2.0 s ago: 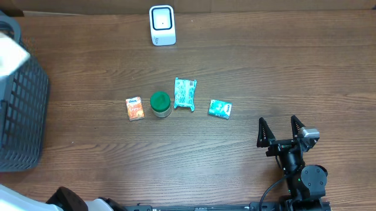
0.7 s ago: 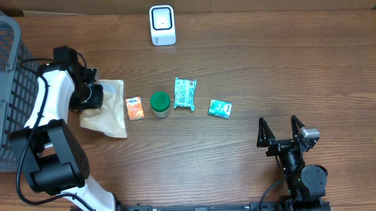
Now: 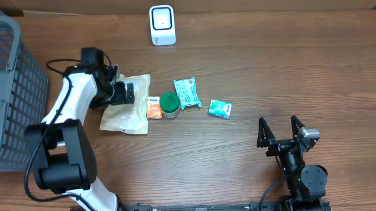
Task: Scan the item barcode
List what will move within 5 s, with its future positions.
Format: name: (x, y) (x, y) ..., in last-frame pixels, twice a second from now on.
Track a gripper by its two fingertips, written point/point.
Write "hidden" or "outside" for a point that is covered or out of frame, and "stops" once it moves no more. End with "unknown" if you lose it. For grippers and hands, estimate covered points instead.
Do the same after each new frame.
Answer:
robot's left gripper: (108, 102)/(133, 98) (79, 83)/(114, 79) (53, 127)/(98, 123) (63, 145)/(108, 143) (79, 154)/(121, 155) (75, 136)/(117, 140) (76, 131)/(119, 136) (77, 125)/(120, 131) (69, 127)/(111, 132) (75, 127)/(115, 133) (81, 127)/(120, 135)

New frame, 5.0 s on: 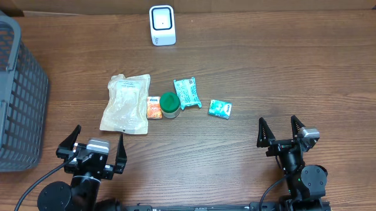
robot's left gripper: (81, 127)/(120, 135) (82, 128)/(121, 136) (83, 130)/(122, 138) (83, 130)/(122, 137) (82, 129)/(122, 135) (88, 133)/(126, 139) (91, 119)/(126, 123) (73, 94)/(111, 93) (67, 91)/(104, 88) stops
robot's right gripper: (262, 120)/(290, 117) (262, 120)/(290, 117) (262, 120)/(290, 117) (262, 120)/(290, 117) (262, 120)/(290, 117) (262, 120)/(290, 117) (262, 120)/(291, 117) (258, 121)/(286, 116) (258, 97)/(288, 93) (248, 72)/(278, 68) (237, 86)/(252, 79)

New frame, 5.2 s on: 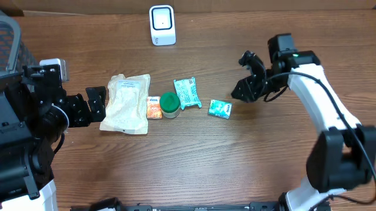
small teal tissue pack: (220, 109) (220, 109) (220, 109) (218, 108) (221, 100) (223, 96) (223, 97) (222, 99) (217, 96) (210, 84) (202, 73)
robot's right gripper: (234, 95)/(244, 89) (225, 104)/(233, 99) (224, 105)/(232, 100) (227, 107)/(227, 107) (229, 104)/(230, 104) (227, 90)/(234, 92) (228, 96)/(236, 97) (227, 99)/(228, 99) (224, 97)/(224, 97) (211, 80)/(211, 80) (209, 76)/(209, 76)

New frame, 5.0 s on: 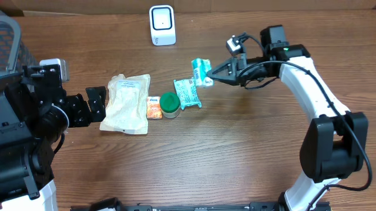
small teal tissue pack: (202, 73) (175, 31) hidden hidden hidden (161, 21) (171, 12) (205, 26) (242, 57) (252, 73) (262, 88)
robot's right gripper: (209, 76)/(209, 76) (181, 38)/(181, 38) outside (172, 8)/(172, 8) (172, 16)/(172, 16) (164, 23)/(164, 23) (173, 8)/(174, 8) (212, 38)/(212, 38) (252, 67)/(253, 67) (265, 88)/(269, 90) (250, 71)/(265, 79)

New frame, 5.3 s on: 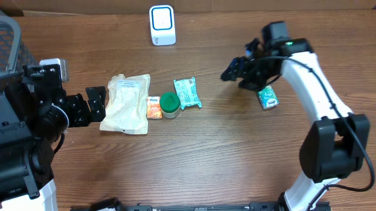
light teal wipes packet: (187, 93) (187, 93) (187, 93) (187, 93) (189, 93) (192, 92) (200, 90) stops
robot's right gripper: (221, 81)/(236, 87) (214, 88)/(228, 95) (214, 94)/(225, 100) (200, 96)/(210, 102) (195, 100)/(203, 104) (203, 98)/(203, 98) (207, 90)/(218, 92) (191, 106)/(197, 108) (205, 101)/(210, 103) (212, 82)/(225, 87) (206, 90)/(209, 91)

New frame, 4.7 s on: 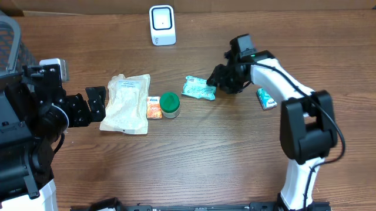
light teal wipes packet: (199, 88) (199, 88) (205, 66) hidden hidden hidden (169, 6) (170, 10) hidden hidden (271, 42)
robot's right gripper: (207, 86)/(217, 89) (206, 90)/(206, 90) (215, 64)/(215, 64) (212, 46)/(212, 46) outside outside (171, 5)/(171, 5) (171, 6)/(171, 6) outside (180, 5)/(180, 5) (276, 38)/(276, 38)

